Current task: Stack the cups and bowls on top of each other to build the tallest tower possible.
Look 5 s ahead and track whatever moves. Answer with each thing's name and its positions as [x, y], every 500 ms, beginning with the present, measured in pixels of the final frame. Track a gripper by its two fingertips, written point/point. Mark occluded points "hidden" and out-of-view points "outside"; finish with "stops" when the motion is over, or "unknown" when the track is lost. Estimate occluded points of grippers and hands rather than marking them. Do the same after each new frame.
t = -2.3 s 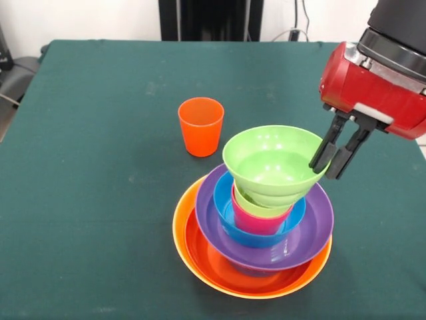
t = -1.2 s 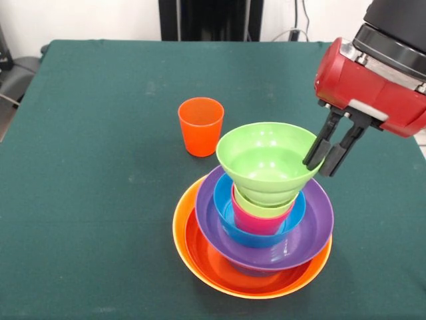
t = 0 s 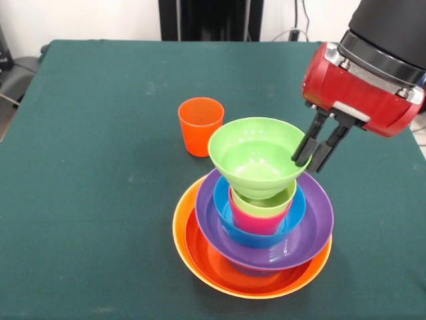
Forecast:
light green bowl: [260, 156] [262, 157] [266, 161] [270, 165] stops
gripper: [309, 169]/[309, 169] [312, 169]/[312, 169] [330, 177]/[295, 160] [331, 177]/[296, 160] [346, 169]/[309, 152] [351, 123]/[310, 105] [310, 74]/[272, 56] [256, 62]/[224, 45] [205, 82]/[176, 66] [190, 98]/[164, 84] [199, 96]/[175, 83]

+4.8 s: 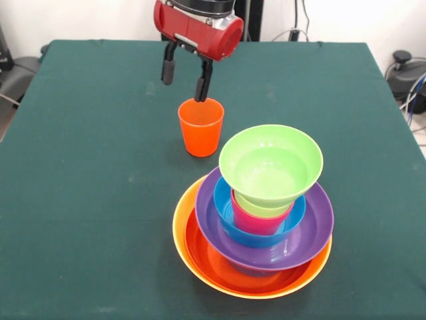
orange cup: [201, 126] [201, 126] [201, 126] [201, 126] [201, 126] [201, 126] [201, 126] [208, 123] [214, 124] [218, 114] [227, 89]
gripper: [196, 99]/[172, 86] [193, 92]/[171, 80] [173, 104]/[152, 92] [176, 107]/[155, 97] [193, 107]/[172, 98] [198, 107]/[176, 98] [201, 117]/[180, 108] [202, 126]/[191, 122] [197, 127]/[197, 127] [199, 121]/[199, 121] [208, 89]/[208, 89]

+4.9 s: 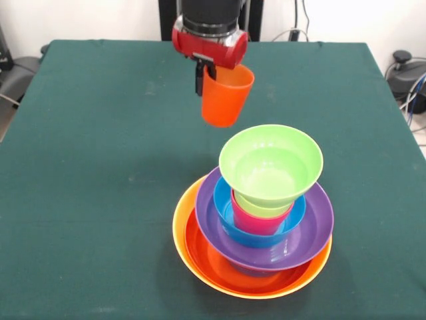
orange cup: [226, 92] [234, 75] [251, 72] [273, 52] [286, 41] [282, 72] [275, 109] [278, 120] [290, 122] [293, 123] [293, 127]
gripper: [208, 89]/[208, 89] [215, 80]/[215, 80] [226, 77]/[226, 77] [247, 54]/[247, 54] [251, 48]/[251, 48] [240, 94]/[240, 94] [234, 123]/[234, 123] [239, 128]/[239, 128] [253, 129]/[253, 129] [253, 129]/[253, 129] [255, 135]/[255, 135]

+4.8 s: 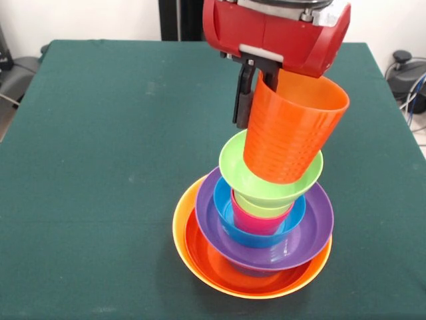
orange cup: [294, 123] [293, 133] [294, 137] [294, 137] [295, 137] [294, 137] [292, 137] [292, 140] [291, 148] [286, 149] [271, 151]
gripper: [254, 130]/[254, 130] [256, 138]/[256, 138] [257, 141]/[257, 141] [258, 140]/[258, 140] [259, 140]/[259, 140] [257, 140]/[257, 140] [256, 140]/[256, 140] [256, 143]/[256, 143] [257, 152]/[257, 152] [254, 152]/[254, 152] [255, 154]/[242, 148]

